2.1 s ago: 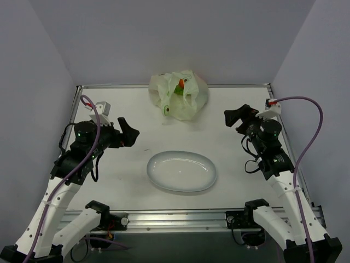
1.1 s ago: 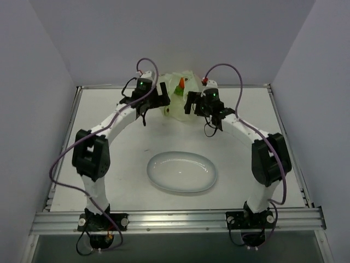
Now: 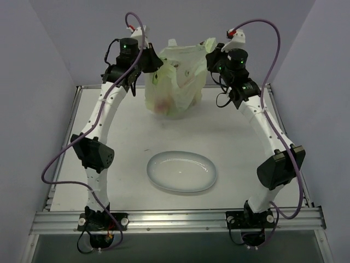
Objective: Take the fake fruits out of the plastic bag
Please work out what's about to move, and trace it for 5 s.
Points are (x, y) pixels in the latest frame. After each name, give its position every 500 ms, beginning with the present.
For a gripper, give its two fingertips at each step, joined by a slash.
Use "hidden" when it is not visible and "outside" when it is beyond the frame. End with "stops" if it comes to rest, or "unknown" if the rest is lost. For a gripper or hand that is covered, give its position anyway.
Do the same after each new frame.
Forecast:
pale green plastic bag: (176, 78) (174, 102) (174, 117) (175, 125) (177, 122) (179, 122) (180, 122) (178, 122) (174, 120) (172, 117) (172, 118)
robot's left gripper: (163, 62)/(163, 62) (158, 83)/(158, 83) (155, 102)/(155, 102) (159, 108)/(159, 108) (146, 121)/(159, 118) (145, 116)/(151, 116) (145, 129)/(161, 128) (155, 117)/(155, 117) (151, 100)/(151, 100) (148, 98)/(148, 98) (148, 100)/(148, 100)
robot's right gripper: (206, 55)/(206, 55) (207, 80)/(207, 80) (208, 102)/(208, 102) (212, 128)/(212, 128) (216, 129)/(217, 129) (214, 124)/(216, 124) (213, 117)/(225, 120) (188, 112)/(193, 111) (169, 123)/(181, 115) (171, 115)/(182, 106) (164, 111)/(174, 103)

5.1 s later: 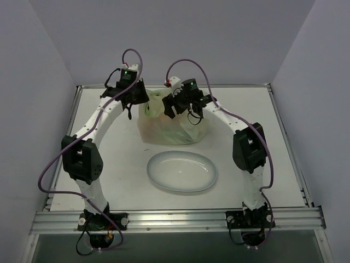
pale green plastic bag: (172, 118) (170, 114) (167, 113) (168, 116) (170, 118) (173, 120) (177, 124) (177, 125) (175, 123) (176, 121) (180, 122)
green grape bunch: hidden hidden hidden hidden hidden (166, 129) (170, 131) (172, 131) (172, 128) stops
dark round plum: hidden hidden hidden hidden hidden hidden (188, 136) (188, 135) (186, 130) stops
red and yellow pear: hidden (186, 118) hidden hidden (180, 117) (181, 118) (181, 119) (181, 121) (178, 119) (178, 117) (180, 116)
robot's left gripper: (148, 99)/(148, 99) (145, 91)/(145, 91) (143, 99)/(143, 99) (130, 110)/(143, 105) (134, 116)/(144, 114) (145, 123)/(147, 123) (147, 132)/(147, 132) (152, 134)/(152, 134) (155, 134)/(155, 134) (157, 129)/(157, 129) (158, 132)/(158, 132)
robot's right gripper: (164, 113)/(172, 105) (161, 118)/(161, 118) (145, 143)/(145, 143) (152, 146)/(152, 146) (154, 145)/(154, 145) (156, 146)/(156, 146) (165, 129)/(177, 127) (200, 130)/(202, 130) (194, 115)/(195, 116) (196, 117)/(206, 118) (188, 118)/(196, 117)

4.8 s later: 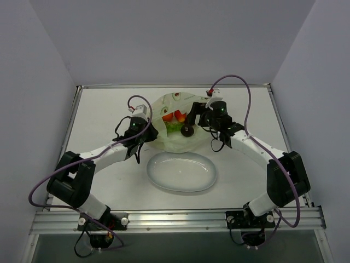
robot's right gripper: (188, 116)/(202, 116) (175, 124)/(177, 123) (165, 129)/(178, 129) (170, 122)/(172, 122) (172, 111)/(172, 111) (173, 112)/(175, 112) (162, 121)/(173, 124) (161, 116)/(165, 117) (164, 118)/(164, 118) (166, 112)/(166, 113) (158, 117)/(168, 121)

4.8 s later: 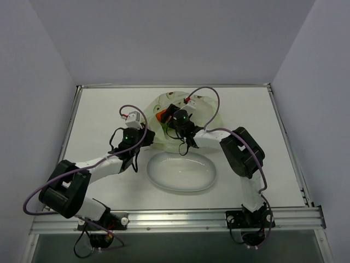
green grape bunch: (171, 125) (169, 126) (168, 126) (167, 126) (176, 120) (176, 122) (171, 141) (168, 169) (167, 165) stops
robot's right gripper: (161, 116)/(171, 120) (155, 118)/(166, 123) (154, 122)/(167, 127) (165, 122)/(165, 122) (176, 114)/(176, 114) (182, 113)/(182, 113) (168, 142)/(168, 142) (166, 156)/(179, 153) (172, 124)/(173, 123) (176, 129)/(189, 127) (177, 125)/(187, 124)

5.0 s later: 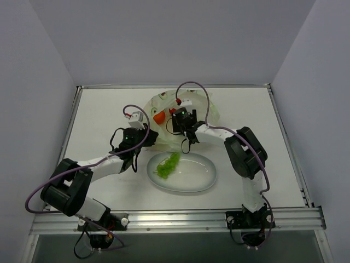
dark round plum: hidden (177, 140) (178, 155) (177, 176) (177, 174) (187, 169) (192, 169) (193, 172) (194, 174) (190, 174) (189, 174)
robot's right gripper: (177, 125)/(187, 124) (173, 124)/(183, 122) (179, 165)/(189, 160) (173, 161)/(183, 156) (173, 122)/(175, 121) (178, 119)/(184, 119) (178, 117)/(188, 117) (182, 118)/(188, 117) (178, 121)/(184, 120) (174, 157)/(180, 153) (178, 163)/(184, 159)

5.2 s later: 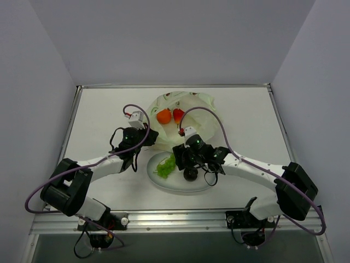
dark round plum: (190, 174) (188, 173) (188, 173) (188, 173) (189, 173) (188, 173) (188, 173) (187, 173) (182, 172) stops
orange fruit: (164, 116) (164, 116) (164, 117) (166, 118) (170, 118) (177, 123) (201, 157) (205, 168) (195, 175) stops
robot's right gripper: (176, 163)/(189, 157) (172, 122)/(175, 122) (163, 117)/(177, 117) (158, 114)/(171, 115) (160, 113)/(172, 113) (165, 123)/(177, 122) (193, 158)/(205, 158) (195, 166)/(210, 167) (192, 143)/(193, 143) (175, 121)/(184, 121) (173, 112)/(186, 113)

